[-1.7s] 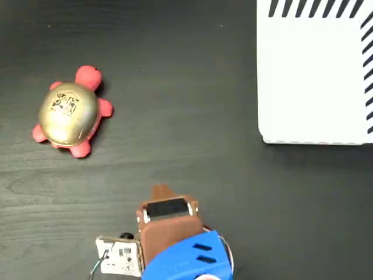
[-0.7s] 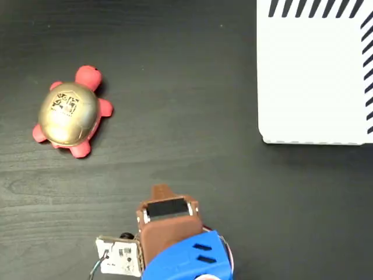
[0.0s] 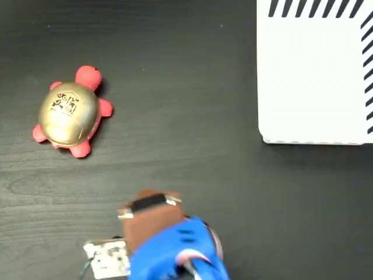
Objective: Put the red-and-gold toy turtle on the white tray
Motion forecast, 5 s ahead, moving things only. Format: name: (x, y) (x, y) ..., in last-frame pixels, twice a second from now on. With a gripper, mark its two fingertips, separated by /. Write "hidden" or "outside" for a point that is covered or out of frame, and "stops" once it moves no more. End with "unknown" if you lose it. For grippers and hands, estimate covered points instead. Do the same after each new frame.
brown robot gripper: (149, 197)/(146, 191) (125, 154)/(121, 148) (83, 120)/(82, 107) (71, 122)/(88, 103) (61, 124)/(95, 99) (55, 119)/(104, 98) (47, 114)/(107, 100) (42, 109)/(109, 103) (39, 105)/(111, 106) (39, 108)/(108, 110) (40, 108)/(104, 113)

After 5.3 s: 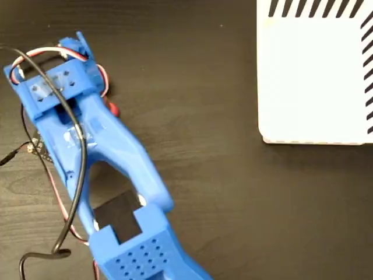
red-and-gold toy turtle: (78, 107) (65, 74) (77, 24) (242, 12) hidden (329, 51) (323, 55) (317, 53) (311, 52) (308, 51) (308, 51)
brown robot gripper: (48, 105)/(103, 112) (36, 77)/(91, 75) (51, 34)/(97, 11) (221, 7)/(271, 14) (301, 10)/(347, 37) (308, 30)/(344, 70) (303, 33)/(339, 74) (300, 25)/(341, 69) (297, 17)/(342, 64) (294, 3)/(344, 48) outside

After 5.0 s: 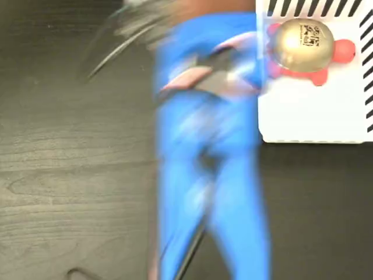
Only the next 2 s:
brown robot gripper: outside (149, 104)/(148, 97) (157, 145)/(156, 139) (166, 188)/(164, 183) (168, 191)/(166, 185)

